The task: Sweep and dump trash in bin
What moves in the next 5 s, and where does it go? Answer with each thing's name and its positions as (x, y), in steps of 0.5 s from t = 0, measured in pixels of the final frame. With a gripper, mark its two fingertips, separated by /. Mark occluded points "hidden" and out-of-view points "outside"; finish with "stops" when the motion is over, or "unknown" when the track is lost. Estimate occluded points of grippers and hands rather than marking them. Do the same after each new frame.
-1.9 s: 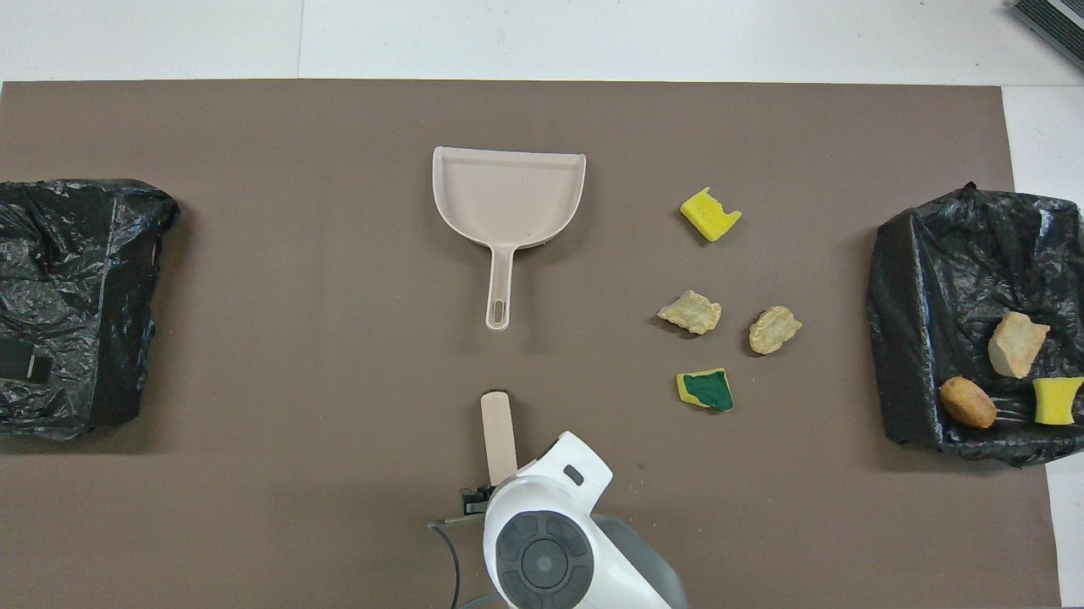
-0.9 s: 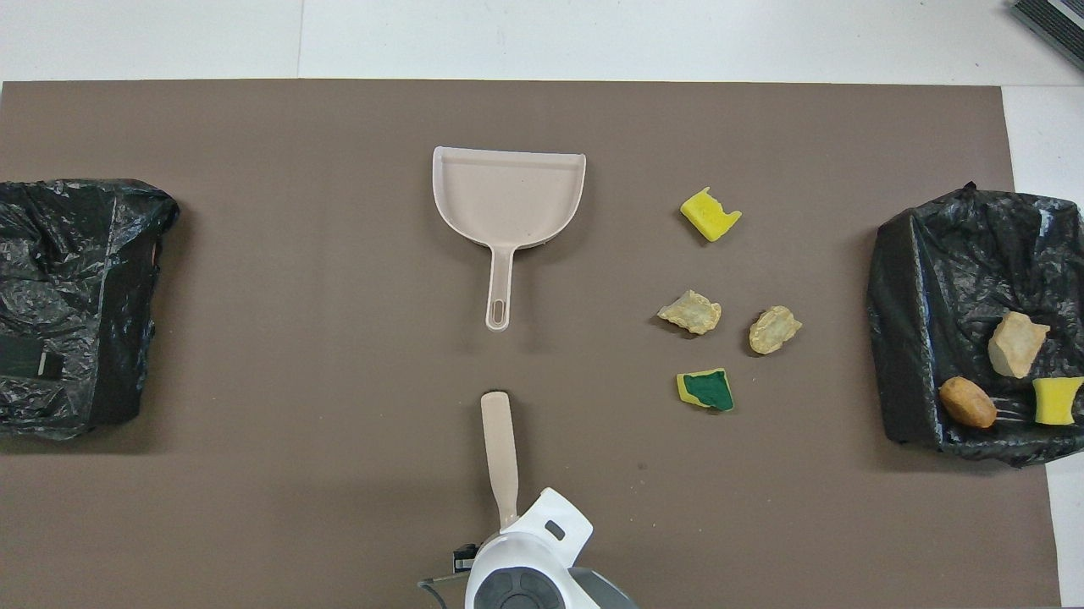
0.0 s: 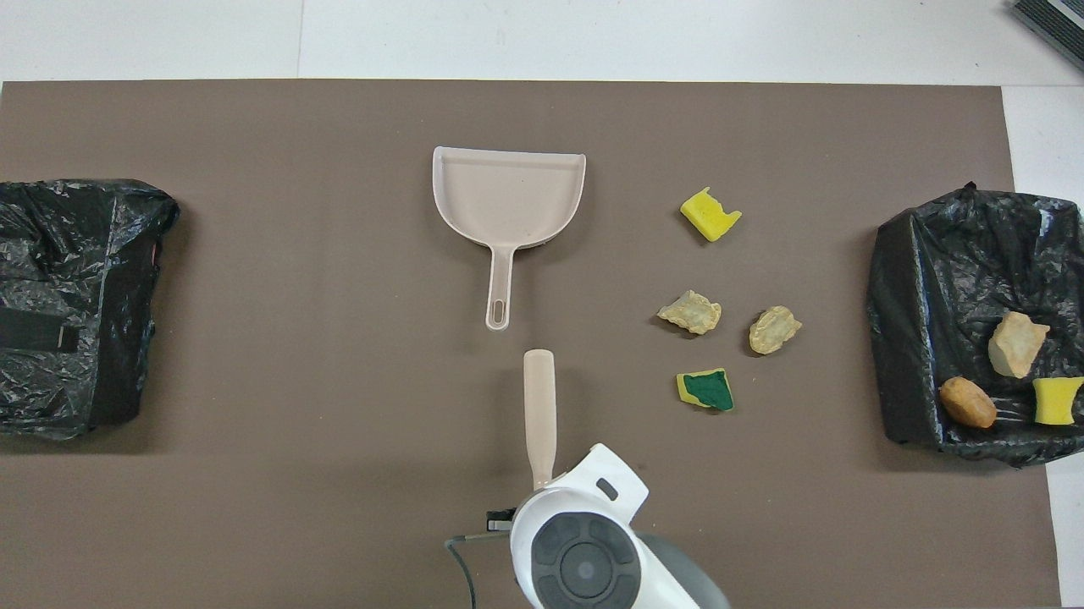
beige dustpan: (508, 213) (508, 213) (508, 213) (508, 213) (508, 213) (508, 213) (510, 215) (470, 230) (426, 262) (426, 302) (441, 327)
beige hand brush: (542, 453) (652, 405) (764, 358) (820, 350) (794, 366) (733, 371) (769, 317) (777, 267) (768, 239) (771, 275) (792, 316)
yellow sponge piece: (710, 215) (710, 215) (710, 215) (710, 215) (710, 215) (710, 215) (710, 215) (710, 215) (701, 218) (702, 261) (717, 320)
croissant piece: (689, 311) (689, 311) (689, 311) (689, 311) (689, 311) (671, 310) stops
pale bread piece: (774, 330) (774, 330) (774, 330) (773, 330) (747, 336) (689, 357) (679, 360) stops
robot's left gripper: (67, 338)/outside (279, 272)/(195, 267) (433, 278)/(360, 275) (491, 274)/(425, 277) (533, 288)/(471, 288) (530, 289)/(471, 287) (508, 293)/(488, 291) (441, 292)/(421, 282) (330, 318)/(318, 298) (312, 356)/(306, 334) (346, 366)/(341, 345)
robot's right gripper: (556, 513)/(537, 513) (656, 462)/(636, 458) (768, 413)/(748, 408) (858, 388)/(838, 387) (818, 408)/(800, 409) (753, 418)/(737, 422) (797, 368)/(779, 373) (824, 282)/(808, 290) (805, 268)/(791, 277) (818, 280)/(810, 295) (848, 319)/(845, 334)

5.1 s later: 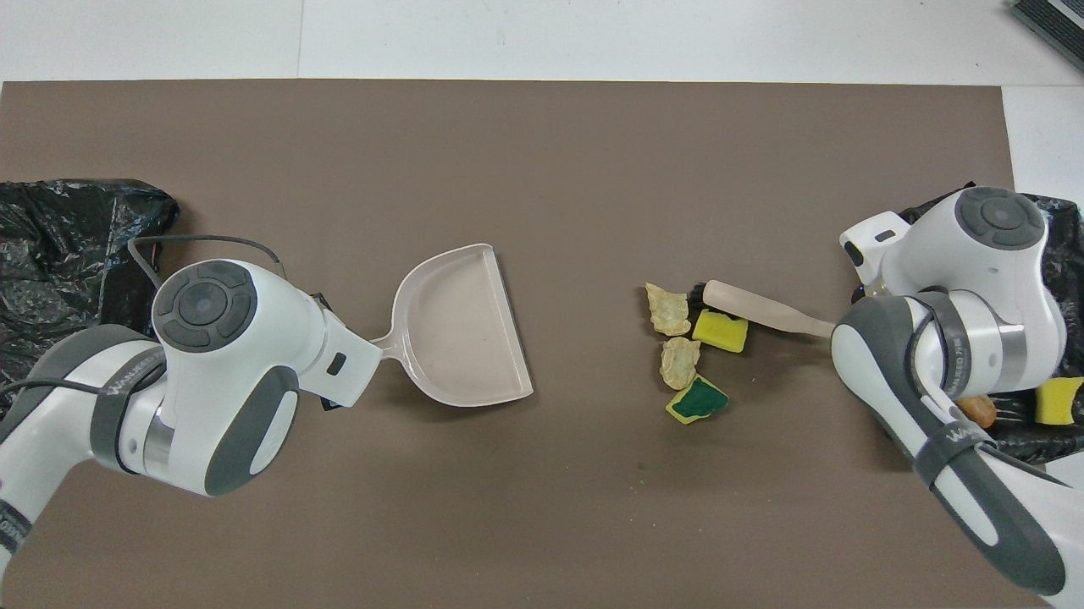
beige dustpan: (444, 332) (459, 338) (459, 335) (460, 336) (464, 340) (464, 340) (464, 340) (473, 346) (506, 368) stops
beige hand brush: (796, 323) (788, 323) (806, 313) (785, 343) (735, 354) (639, 355) (546, 353) (549, 355) (634, 374) (720, 400) (753, 431)
yellow sponge piece: (720, 330) (713, 337) (728, 308) (728, 308) (707, 312) (615, 316) (513, 316) (493, 331) (530, 355) stops
croissant piece: (667, 310) (667, 310) (667, 310) (667, 310) (659, 309) (589, 306) (496, 304) (470, 308) (505, 330) stops
pale bread piece: (679, 360) (666, 365) (676, 367) (676, 367) (672, 367) (645, 367) hidden hidden (645, 367) stops
robot's left gripper: (349, 368)/(344, 347) (366, 377)/(360, 356) (367, 376)/(360, 355) (366, 377)/(360, 356) (373, 382)/(367, 361) (374, 382)/(367, 362) (374, 382)/(367, 362) (375, 383)/(369, 363) (420, 406)/(415, 385) stops
robot's right gripper: (844, 328)/(840, 343) (844, 341)/(837, 355) (854, 349)/(839, 358) (815, 393)/(797, 394) (749, 398)/(732, 397) (655, 398)/(638, 400) (560, 401)/(543, 403) (563, 405)/(545, 408) (651, 422)/(632, 419) (732, 452)/(714, 447) (758, 478)/(741, 475)

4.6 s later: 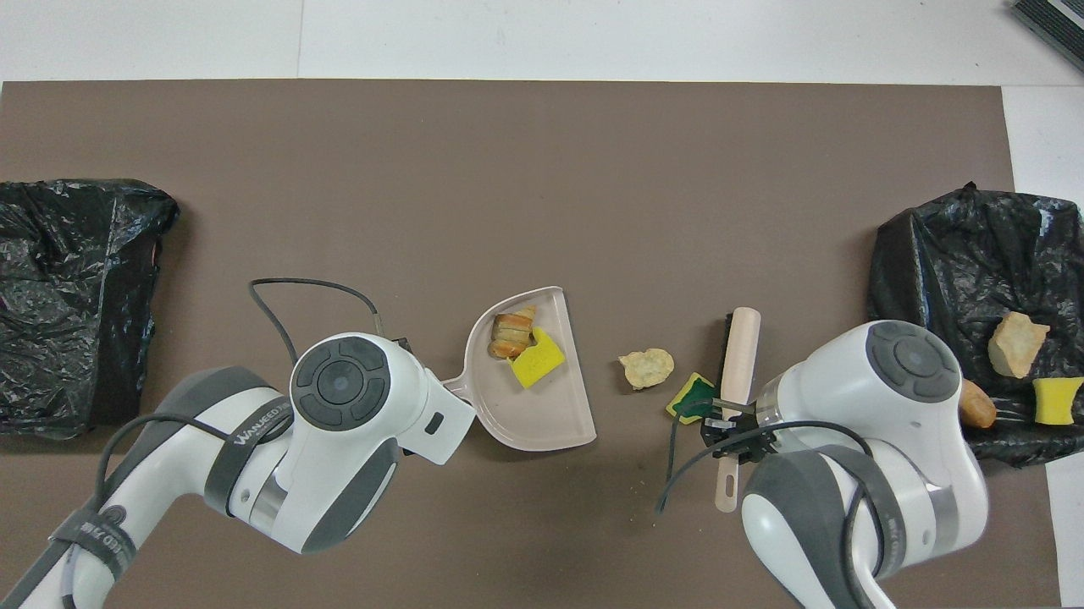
beige dustpan: (512, 372) (512, 372) (512, 372) (512, 372) (512, 372) (511, 371) (505, 358) (493, 338) (438, 296) (326, 271) (162, 259)
beige hand brush: (735, 404) (757, 436) (753, 445) (704, 423) (610, 386) (547, 385) (575, 365) (634, 350) (663, 352) (625, 384) (571, 424)
yellow sponge piece: (537, 359) (537, 359) (537, 359) (537, 359) (531, 365) (493, 406) (521, 394) (528, 363) (484, 312) (380, 275) (213, 258)
green and yellow sponge piece: (696, 399) (705, 408) (708, 415) (664, 394) (576, 352) (516, 386) (544, 373) (549, 338) (503, 280) (398, 239) (231, 218)
croissant piece: (512, 333) (512, 333) (512, 333) (512, 333) (510, 335) (497, 347) (489, 348) (475, 332) (419, 292) (308, 270) (137, 261)
pale bread piece: (645, 367) (645, 367) (645, 367) (643, 362) (595, 320) (562, 320) hidden (500, 271) (438, 230) (316, 201) (139, 185)
robot's left gripper: (421, 407)/(416, 385) (421, 407)/(416, 385) (421, 407)/(416, 386) (421, 407)/(416, 386) (421, 407)/(416, 386) (420, 408)/(416, 386) (423, 408)/(415, 387) (432, 409)/(417, 393) (388, 379)/(370, 366) (280, 366)/(257, 356) (91, 362)/(65, 355)
robot's right gripper: (736, 453)/(718, 448) (761, 486)/(744, 482) (759, 498)/(741, 493) (690, 485)/(674, 478) (609, 431)/(592, 428) (570, 438)/(554, 442) (600, 422)/(583, 426) (665, 404)/(647, 410) (704, 398)/(687, 405) (657, 425)/(639, 430) (590, 479)/(571, 481)

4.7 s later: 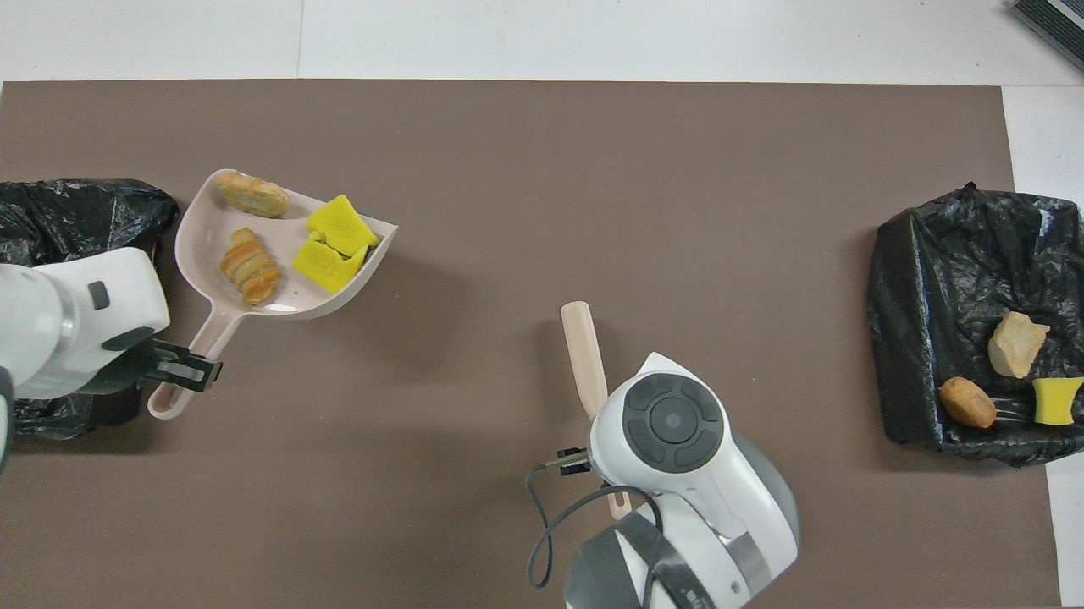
beige dustpan: (266, 266) (72, 254) (5, 284) (2, 314) (5, 330) (5, 344) (2, 333) hidden (9, 280) (37, 241) (199, 234)
beige hand brush: (596, 403) (549, 443) (534, 453) stops
yellow sponge piece: (325, 264) (116, 252) (2, 284) hidden hidden hidden (7, 335) (7, 288) (7, 289) (7, 293) hidden
green and yellow sponge piece: (342, 225) (136, 211) (8, 264) hidden hidden (20, 313) (52, 326) (52, 326) (52, 326) (52, 326) hidden
croissant piece: (249, 266) (41, 257) hidden hidden (14, 225) (14, 225) (14, 225) (14, 225) (14, 225) hidden hidden
pale bread piece: (252, 195) (41, 178) hidden hidden hidden hidden (39, 283) (39, 283) (39, 283) hidden hidden
robot's left gripper: (209, 367)/(184, 359) outside outside outside outside outside outside outside outside outside (113, 342)/(84, 329)
robot's right gripper: (617, 454)/(599, 458) (565, 496)/(547, 498) (562, 494)/(517, 498) (605, 442)/(532, 449) (708, 365)/(632, 381) (835, 300)/(759, 326) (914, 280)/(831, 299) (997, 288)/(912, 288) (1014, 306)/(923, 304) stops

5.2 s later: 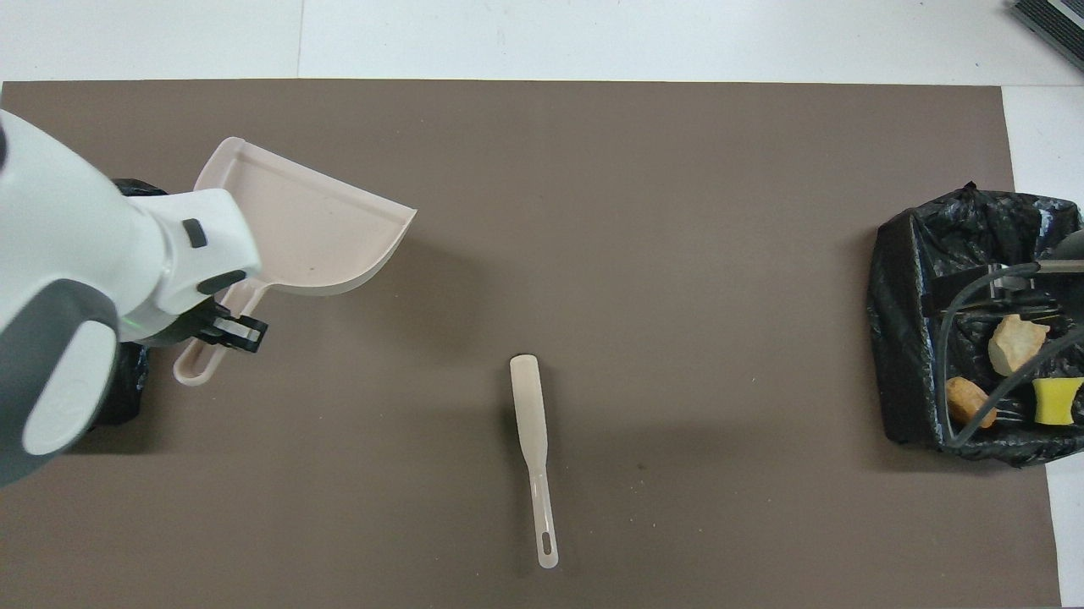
beige dustpan: (291, 233) (408, 198) (489, 203) (533, 220) (534, 222) (535, 237) stops
robot's left gripper: (233, 338)/(204, 328) (389, 298)/(364, 294) (486, 294)/(463, 292) (528, 312)/(506, 309) (530, 310)/(509, 308) (544, 318)/(523, 319) (559, 313)/(520, 318) (548, 293)/(482, 303) (459, 284)/(386, 291) (353, 303)/(275, 301) (241, 318)/(162, 307)

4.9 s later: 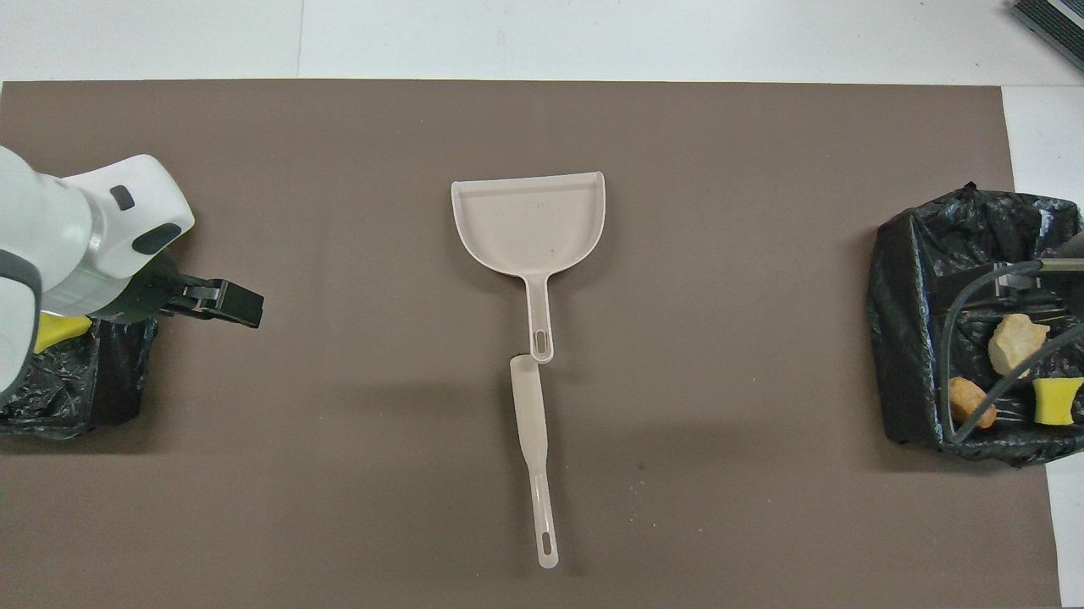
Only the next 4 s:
robot's left gripper: (250, 316)/(171, 306) (175, 331)/(96, 318) (108, 339)/(25, 328) (34, 342)/outside (30, 329)/outside (53, 344)/outside (51, 346)/outside (51, 352)/outside (56, 352)/outside

